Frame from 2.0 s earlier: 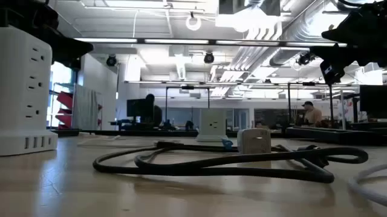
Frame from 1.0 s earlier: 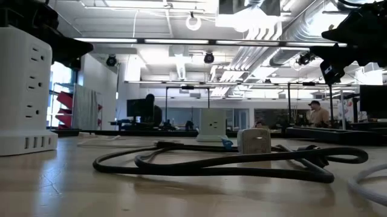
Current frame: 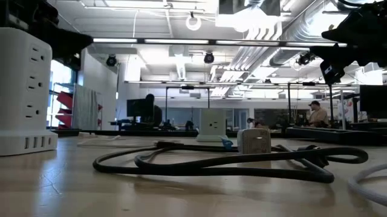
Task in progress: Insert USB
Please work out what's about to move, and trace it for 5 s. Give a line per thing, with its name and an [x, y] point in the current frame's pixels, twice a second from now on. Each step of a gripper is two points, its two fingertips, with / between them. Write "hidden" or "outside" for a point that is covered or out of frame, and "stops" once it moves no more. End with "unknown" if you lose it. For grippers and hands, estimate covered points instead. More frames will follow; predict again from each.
white USB cable: [115, 142] [115, 142] [115, 142] [115, 142] [115, 142] [115, 142] [116, 142] [129, 131] [159, 109] [180, 94] [186, 89]
robot's left gripper: [93, 42]/[93, 42] [110, 41]/[110, 41] [127, 63]/[127, 63] [107, 101]/[110, 102] [82, 122]/[85, 126] [79, 132]/[81, 136] [82, 135]/[82, 136] [116, 111]/[116, 111] [171, 65]/[171, 65] [191, 27]/[191, 27] [203, 39]/[203, 39]
robot's right gripper: [320, 38]/[311, 50] [321, 41]/[310, 48] [321, 41]/[310, 48] [321, 41]/[310, 48] [321, 41]/[310, 48] [321, 41]/[310, 48] [321, 41]/[310, 48] [320, 37]/[310, 43] [323, 10]/[312, 21] [301, 21]/[293, 32] [247, 2]/[237, 10]

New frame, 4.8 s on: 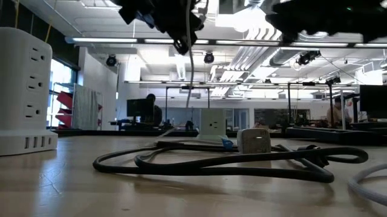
white USB cable: [186, 90] [187, 88] [187, 86] [186, 85] [186, 84] [187, 84] [187, 84] [187, 84] [184, 85] [185, 90] [204, 111]
robot's left gripper: [200, 27]/[200, 27] [203, 42]/[203, 42] [202, 41]/[202, 41] [200, 36]/[200, 36] [201, 42]/[201, 42] [202, 43]/[202, 43] [201, 42]/[201, 42] [201, 41]/[201, 41] [196, 49]/[196, 47] [191, 46]/[190, 44] [193, 45]/[193, 45]
robot's right gripper: [271, 9]/[264, 18] [224, 17]/[210, 23] [211, 28]/[203, 30] [207, 25]/[199, 23] [201, 35]/[193, 32] [203, 44]/[195, 41] [204, 50]/[200, 48] [203, 52]/[201, 51] [203, 56]/[203, 56] [203, 47]/[203, 47] [212, 45]/[201, 39]

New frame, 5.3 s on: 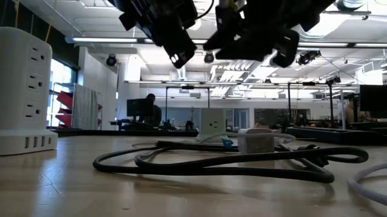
white USB cable: [229, 138] [229, 138] [225, 138] [209, 127] [203, 78] [218, 82] [218, 85] [218, 86] [218, 89] stops
black cable: [230, 162] [230, 162] [227, 161] [211, 159] stops
white wall charger: [255, 142] [255, 142] [252, 142] [236, 141] [229, 140] stops
small blue clip: [227, 143] [227, 143] [224, 143] [209, 142] stops
robot's left gripper: [193, 49]/[193, 49] [202, 76]/[202, 76] [195, 81]/[195, 81] [196, 84]/[196, 84] [219, 75]/[219, 75] [239, 62]/[239, 61] [243, 62]/[243, 59] [241, 65]/[241, 64] [238, 72]/[239, 69] [240, 66]/[242, 63] [240, 66]/[240, 66]
robot's right gripper: [215, 57]/[204, 50] [277, 99]/[256, 94] [291, 152]/[268, 143] [257, 127]/[257, 127] [252, 28]/[252, 28] [248, 17]/[248, 17] [239, 34]/[239, 34] [236, 42]/[236, 42] [239, 47]/[239, 47] stops

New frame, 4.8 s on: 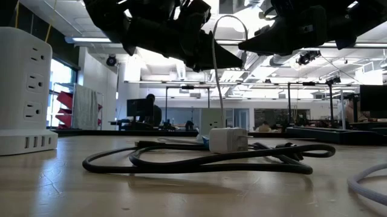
white USB cable: [218, 90] [219, 90] [220, 89] [221, 89] [223, 90] [224, 93] [214, 96] [208, 96] [209, 95] stops
robot's left gripper: [241, 65]/[241, 65] [238, 71]/[238, 71] [240, 62]/[244, 61] [246, 60]/[248, 59] [247, 61]/[247, 61] [242, 67]/[242, 67] [216, 69]/[216, 69] [204, 63]/[204, 63] [200, 61]/[200, 61] [206, 59]/[206, 59] [204, 58]/[204, 58]
robot's right gripper: [239, 47]/[239, 47] [238, 47]/[238, 47] [239, 46]/[239, 46] [239, 44]/[239, 44] [239, 43]/[239, 43] [236, 49]/[235, 49] [234, 62]/[236, 68] [212, 59]/[216, 72] [208, 60]/[212, 69] [208, 50]/[214, 55] [201, 53]/[207, 56]

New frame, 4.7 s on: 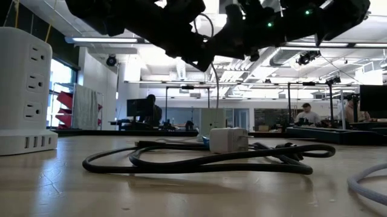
white USB cable: [212, 93] [210, 94] [209, 95] [209, 95] [209, 95] [208, 96] [209, 96] [212, 97] [214, 88] [216, 76] [212, 77]
robot's left gripper: [206, 57]/[206, 57] [205, 58]/[205, 58] [207, 60]/[207, 60] [205, 60]/[205, 60] [209, 61]/[209, 61] [210, 63]/[210, 63] [206, 62]/[206, 63] [186, 51]/[188, 56] [182, 75]/[184, 78] [211, 54]/[210, 51] [210, 41]/[208, 37]
robot's right gripper: [202, 48]/[208, 53] [202, 54]/[205, 56] [204, 59]/[205, 59] [205, 60]/[205, 60] [202, 56]/[209, 57] [205, 60]/[207, 60] [212, 59]/[212, 59] [220, 59]/[220, 59] [220, 53]/[220, 53] [223, 13]/[223, 13] [218, 30]/[218, 30]

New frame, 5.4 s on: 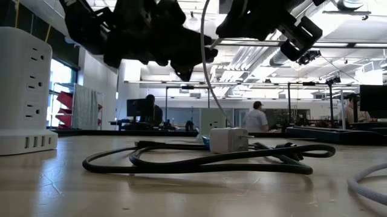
white USB cable: [212, 77] [213, 77] [216, 78] [219, 78] [222, 77] [226, 75] [228, 71] stops
robot's left gripper: [217, 53]/[211, 43] [218, 52]/[213, 45] [217, 49]/[217, 48] [219, 49]/[219, 49] [224, 53]/[224, 53] [226, 55]/[226, 55] [227, 30]/[227, 30] [224, 18]/[224, 18] [226, 22]/[226, 22] [226, 23]/[226, 23] [225, 32]/[225, 32]
robot's right gripper: [219, 33]/[219, 33] [217, 38]/[217, 38] [217, 38]/[217, 38] [217, 36]/[212, 33] [241, 58]/[233, 60] [240, 88]/[238, 91] [231, 47]/[229, 51] [229, 23]/[227, 25] [226, 7]/[223, 11] [228, 23]/[224, 23] [223, 33]/[220, 34]

